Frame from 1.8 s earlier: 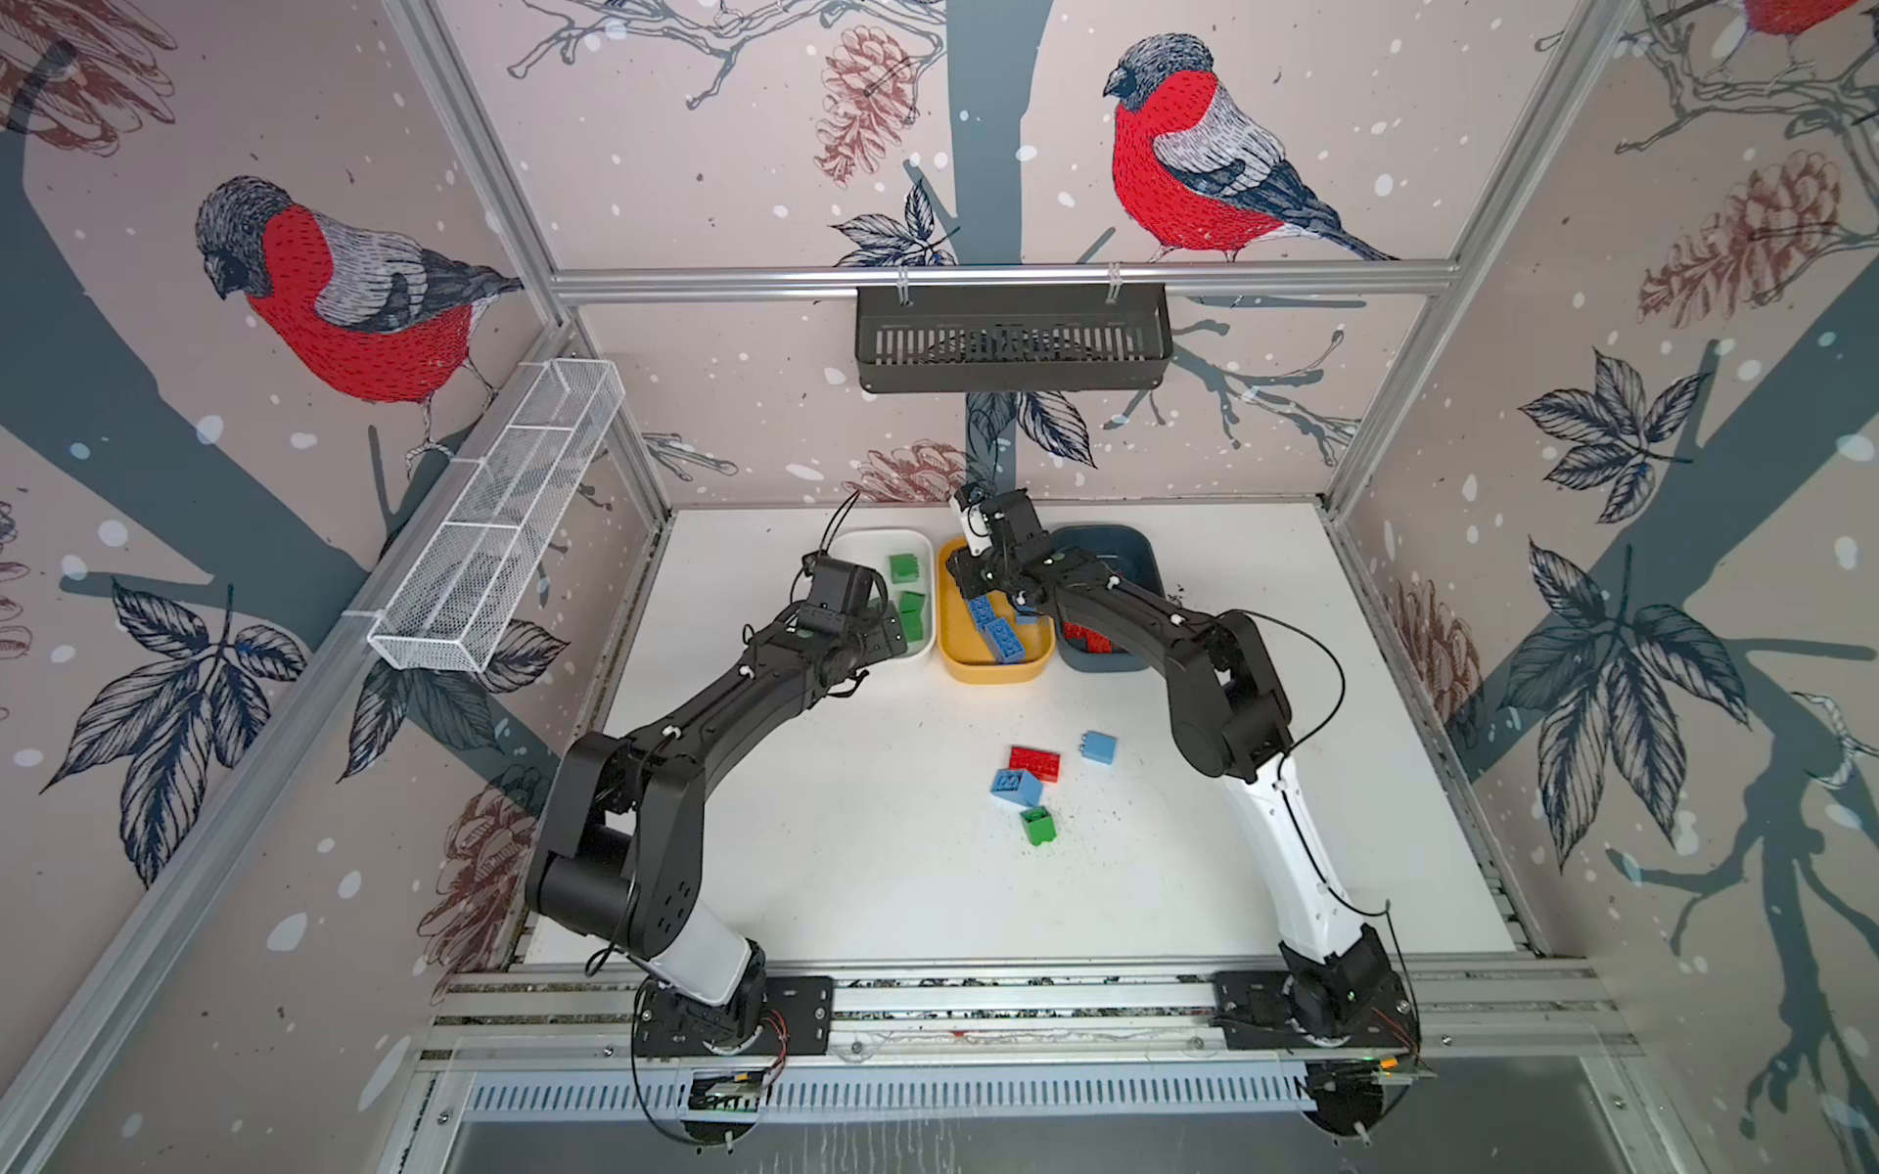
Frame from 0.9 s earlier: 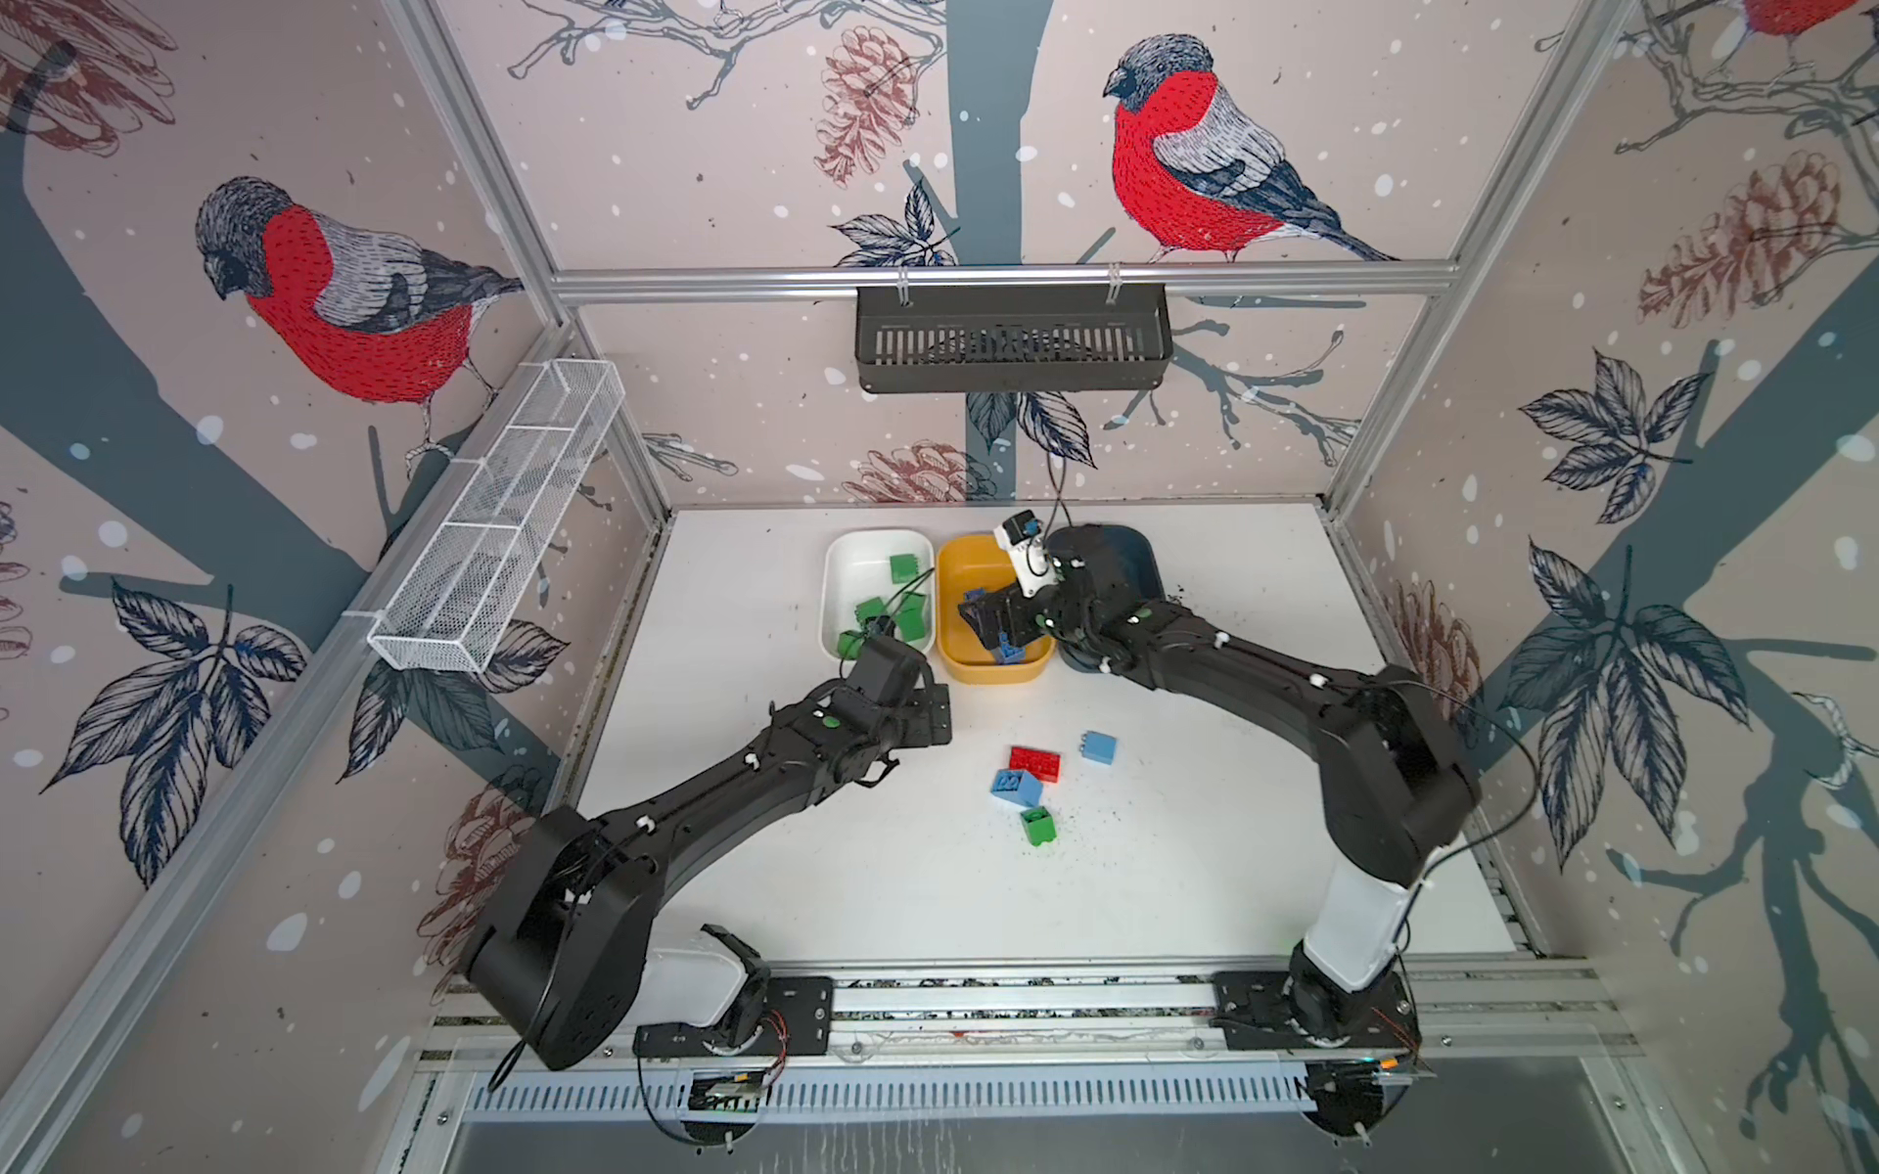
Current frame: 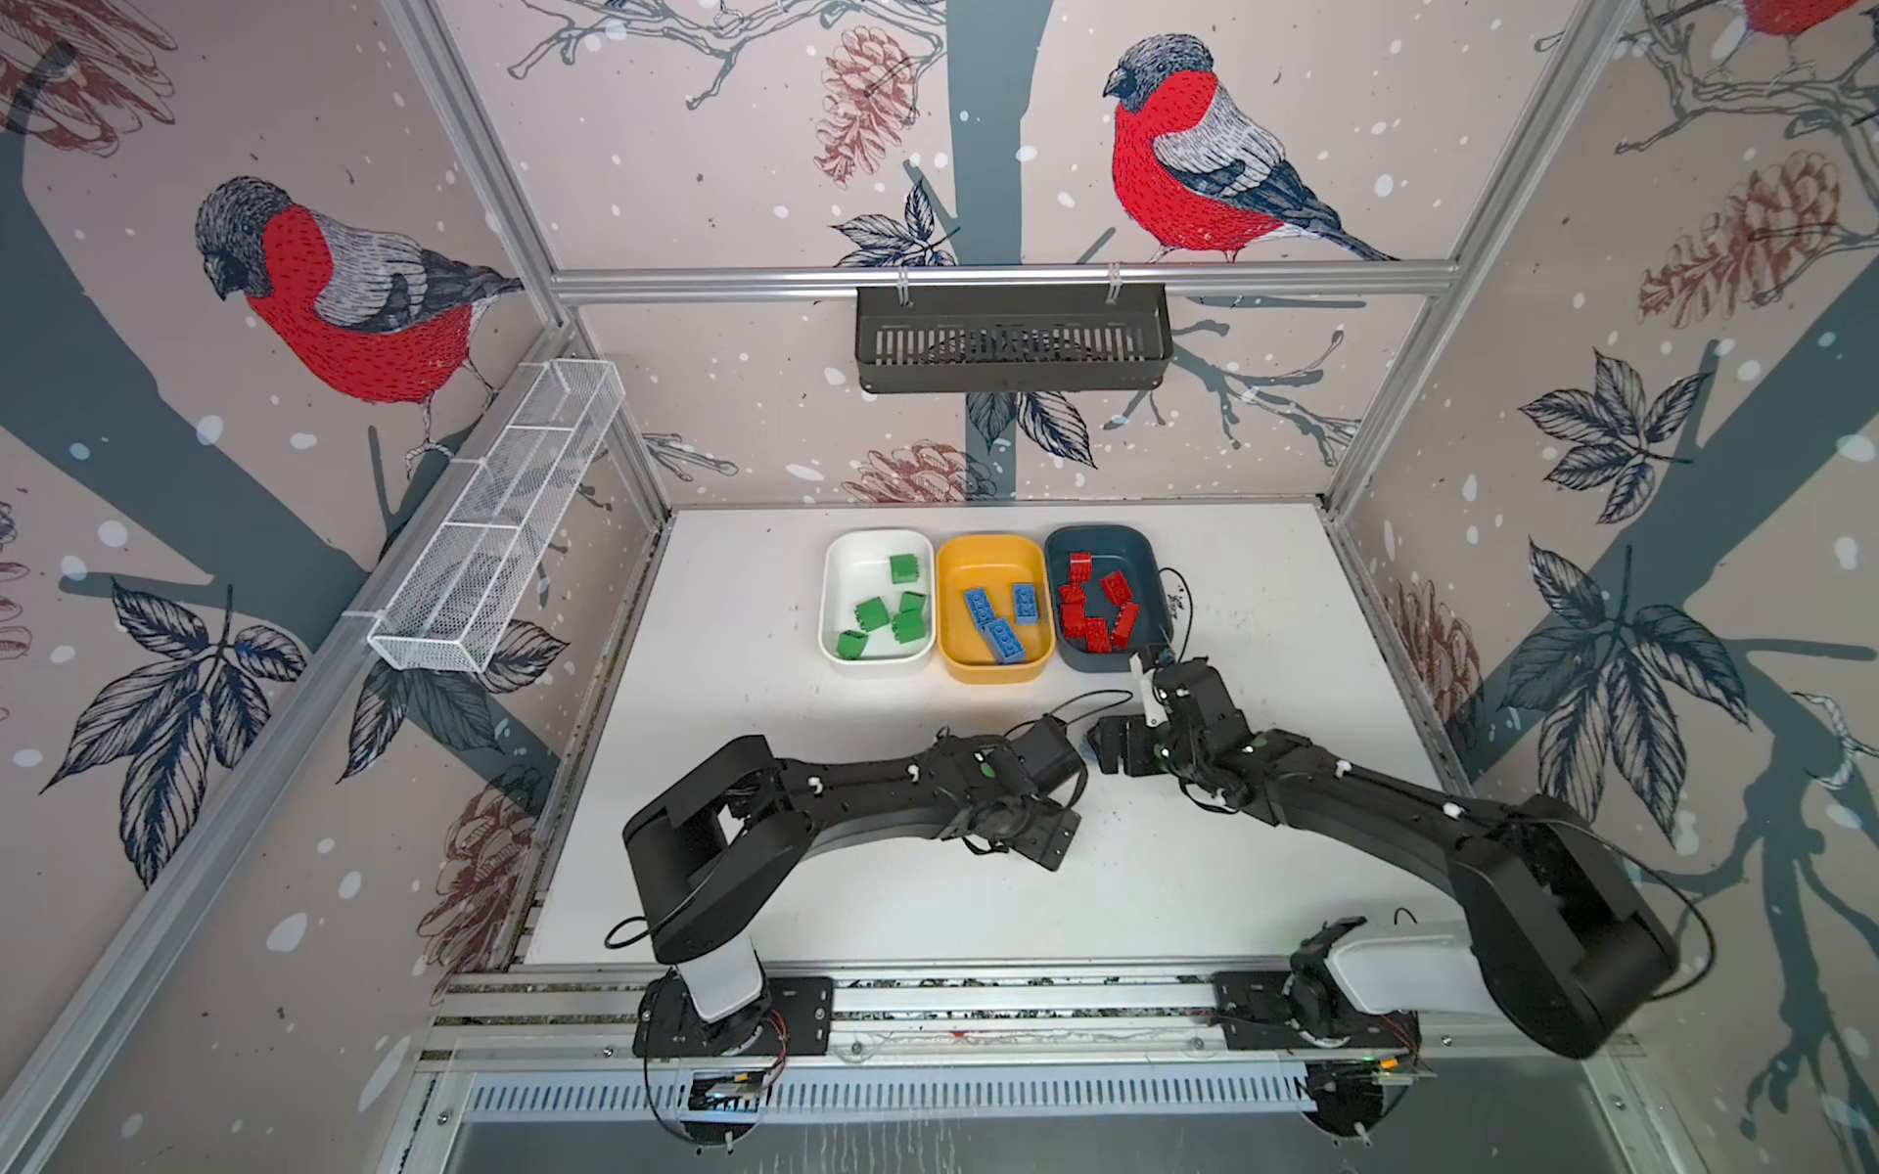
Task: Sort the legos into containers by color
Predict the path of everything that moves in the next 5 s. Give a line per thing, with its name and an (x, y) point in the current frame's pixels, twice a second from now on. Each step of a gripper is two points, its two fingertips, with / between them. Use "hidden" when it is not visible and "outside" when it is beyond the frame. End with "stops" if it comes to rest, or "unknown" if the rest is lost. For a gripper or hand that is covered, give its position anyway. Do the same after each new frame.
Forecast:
blue lego brick: hidden hidden hidden hidden (1016, 787) (1016, 787) (1007, 785) (995, 784) (988, 722) (978, 637) (968, 644)
left gripper: (1072, 822)/(1054, 866) (1069, 819)/(1051, 848) (1029, 826)/(1009, 853) (982, 788)/(971, 815) (899, 642)/(916, 671) (874, 593)/(899, 609) (879, 595)/(904, 614) (887, 602)/(910, 625) (888, 605)/(908, 631) stops
right gripper: (1101, 772)/(1095, 728) (1124, 784)/(1122, 737) (1105, 788)/(1093, 744) (1066, 810)/(1052, 764) (1040, 824)/(1015, 784) (1028, 836)/(997, 800) (1022, 834)/(991, 797) (1016, 831)/(986, 792) (1004, 756)/(980, 721) (992, 655)/(975, 622) (1022, 721)/(999, 682)

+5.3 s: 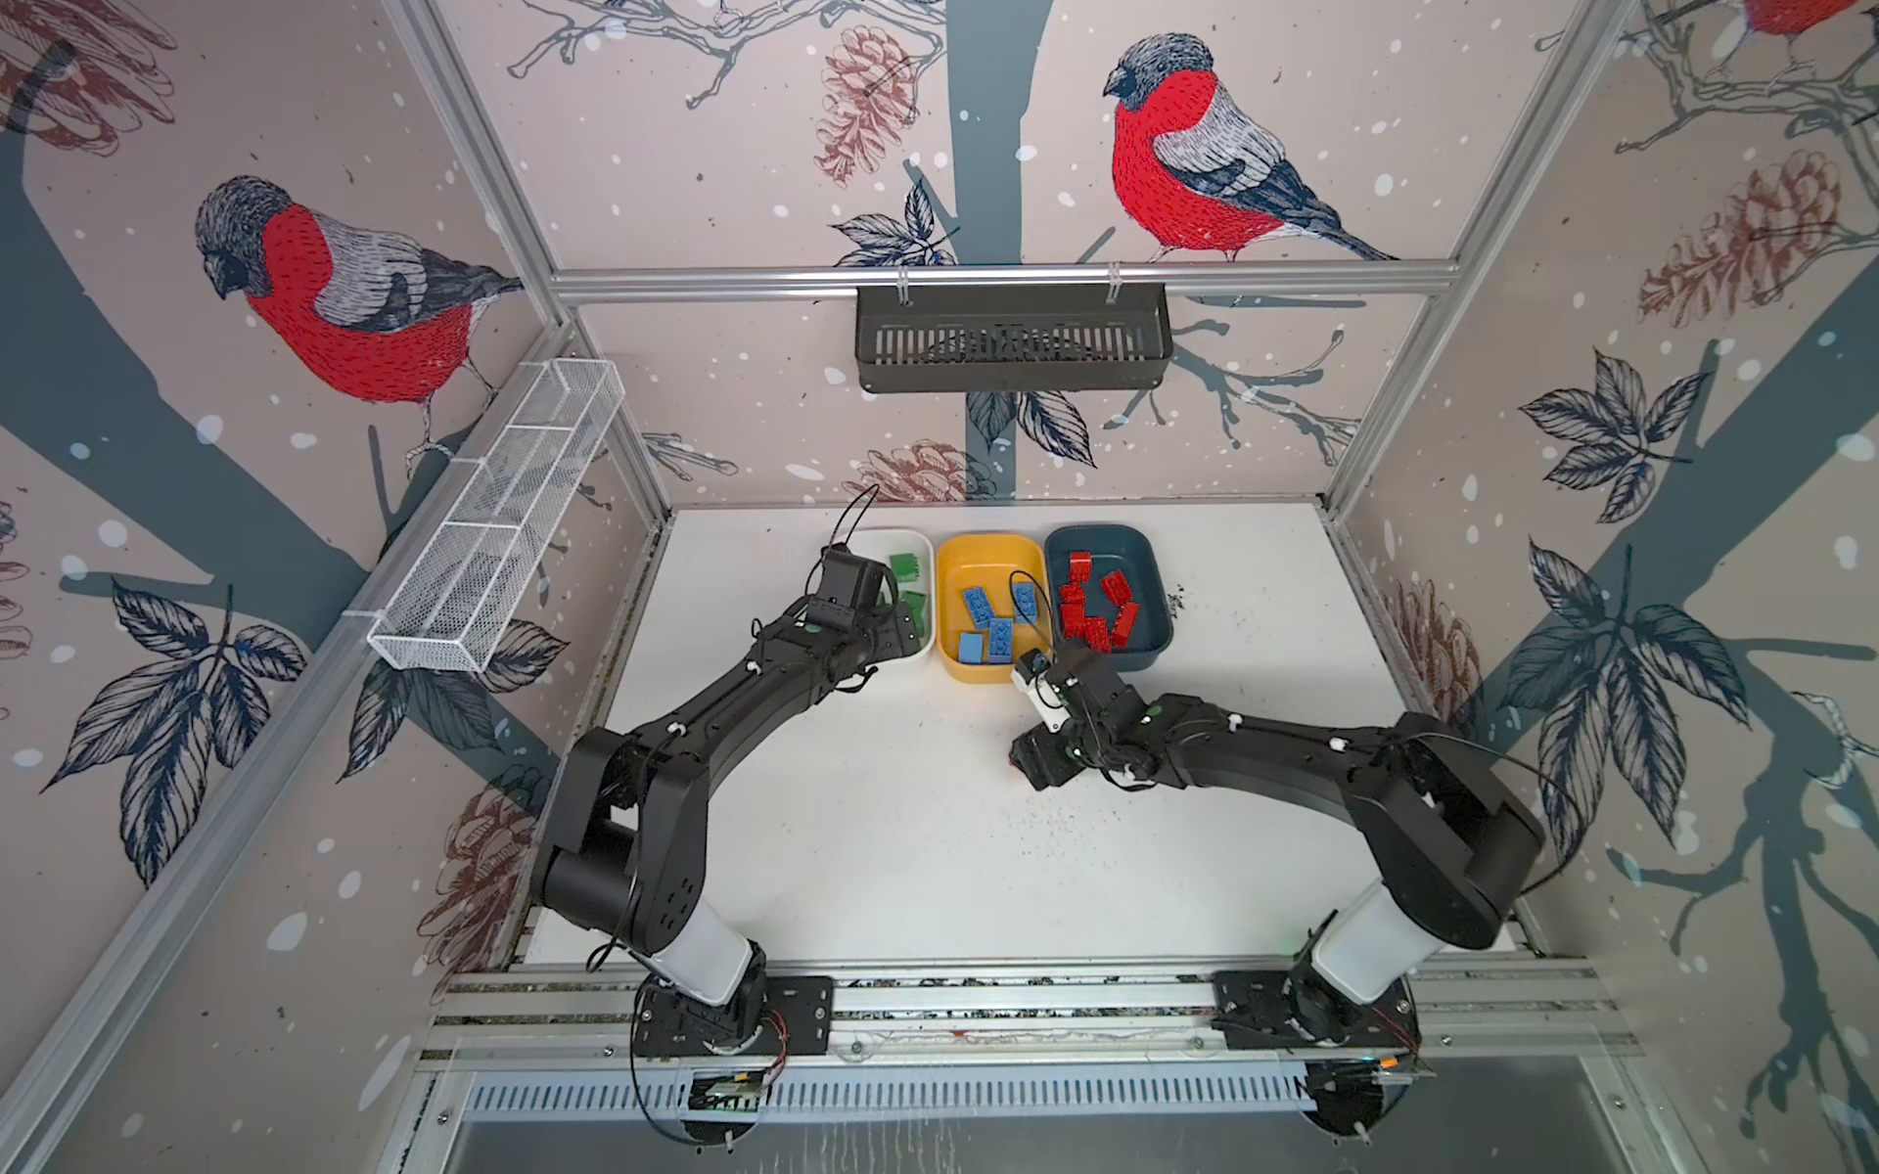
red lego brick: hidden hidden (1033, 754) hidden hidden (1094, 587) stops
left gripper: (896, 610)/(910, 640) (898, 610)/(913, 640) (917, 609)/(929, 642) (965, 606)/(967, 647) (961, 613)/(958, 660) (954, 624)/(951, 674) (967, 628)/(963, 678) (973, 631)/(967, 678) (977, 627)/(971, 674) (969, 619)/(966, 666) (896, 616)/(907, 652)
right gripper: (1039, 787)/(1013, 748) (1036, 795)/(1010, 757) (1059, 754)/(1034, 716) (1092, 650)/(1073, 621) (1103, 602)/(1079, 579) (1100, 630)/(1071, 616) (1097, 736)/(1067, 726) (1090, 770)/(1061, 755) (1094, 777)/(1065, 763) (1089, 775)/(1063, 760) (1019, 672)/(1010, 628)

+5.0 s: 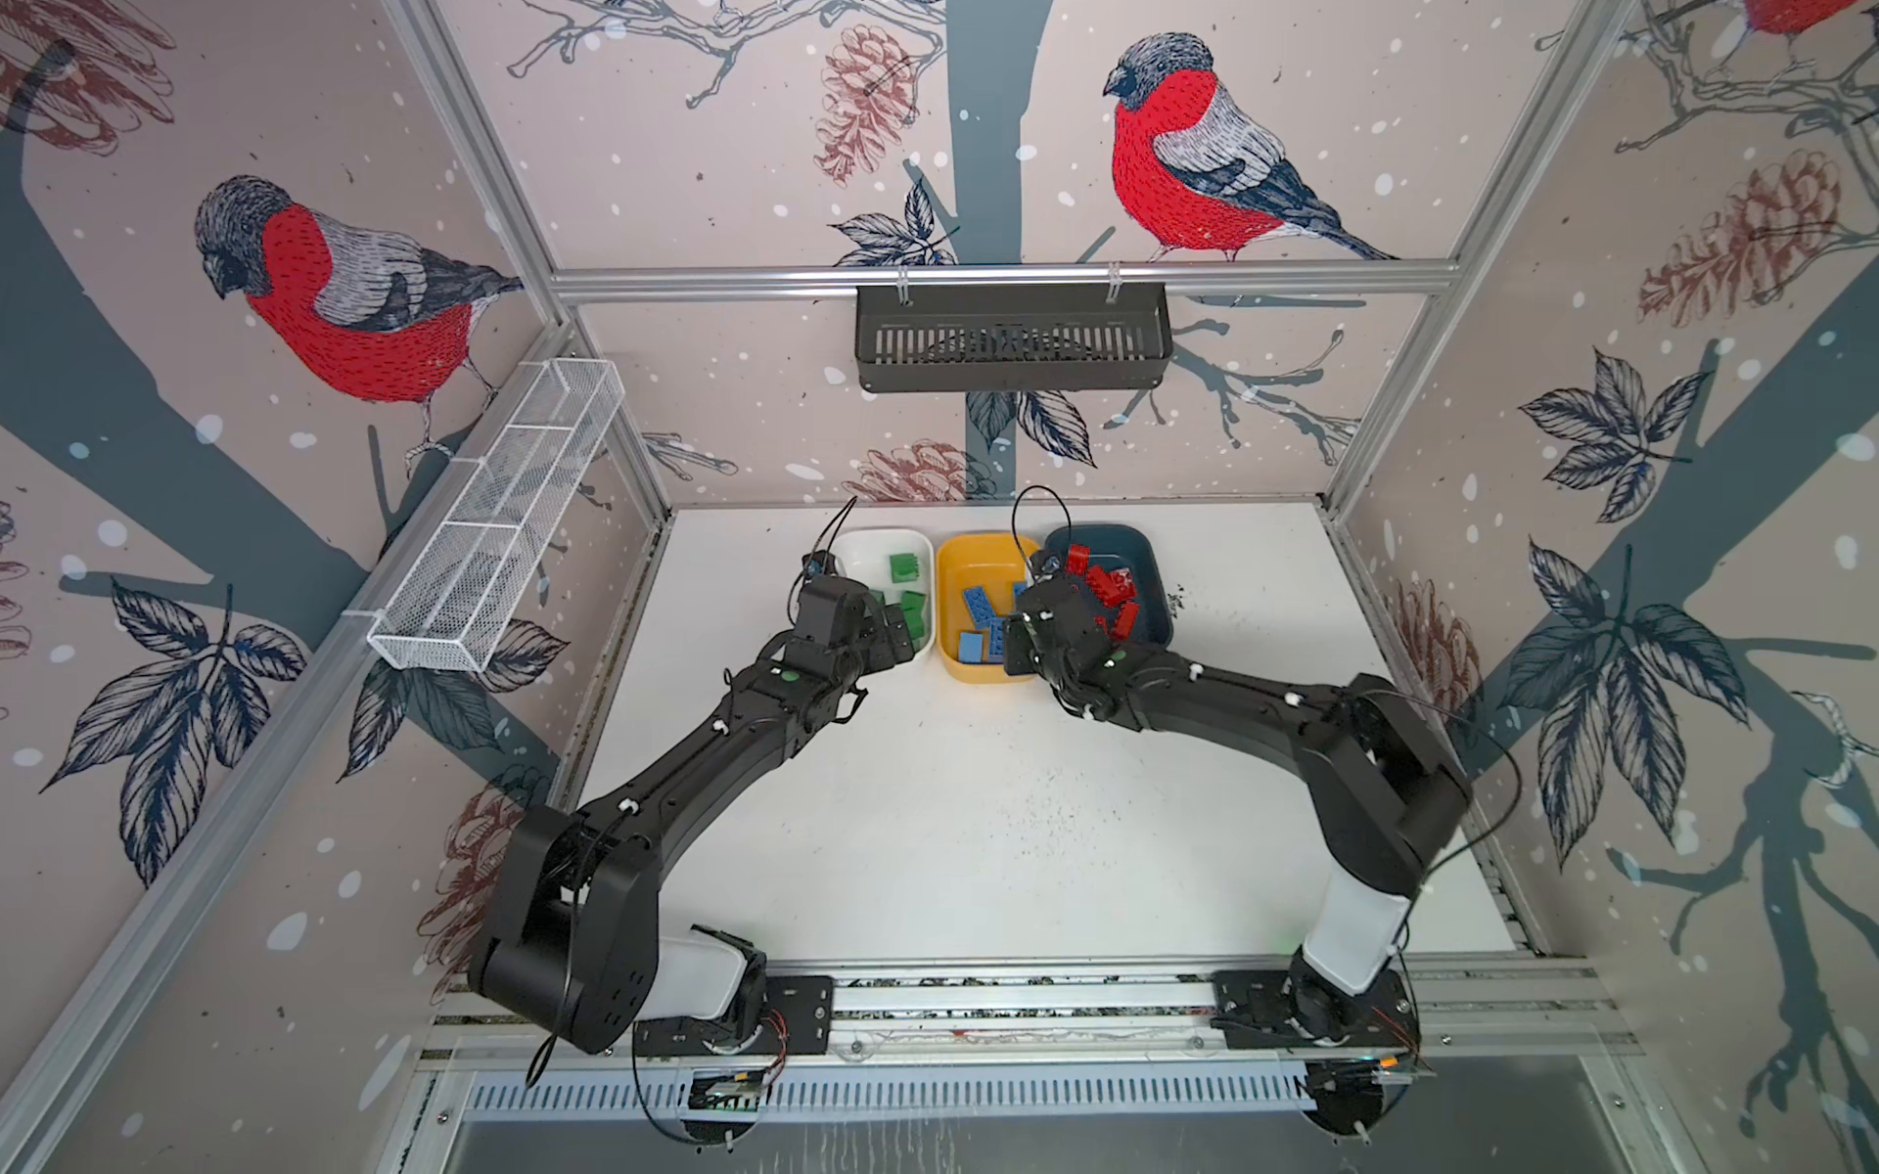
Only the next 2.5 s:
left gripper: (896, 616)/(907, 652) (882, 625)/(896, 660) (859, 618)/(877, 649) (808, 624)/(845, 642) (750, 657)/(816, 654) (693, 690)/(787, 666)
right gripper: (1019, 672)/(1010, 628) (986, 614)/(974, 576) (1123, 653)/(1128, 609) (1245, 696)/(1270, 651) (1239, 697)/(1260, 648) (1233, 699)/(1251, 646)

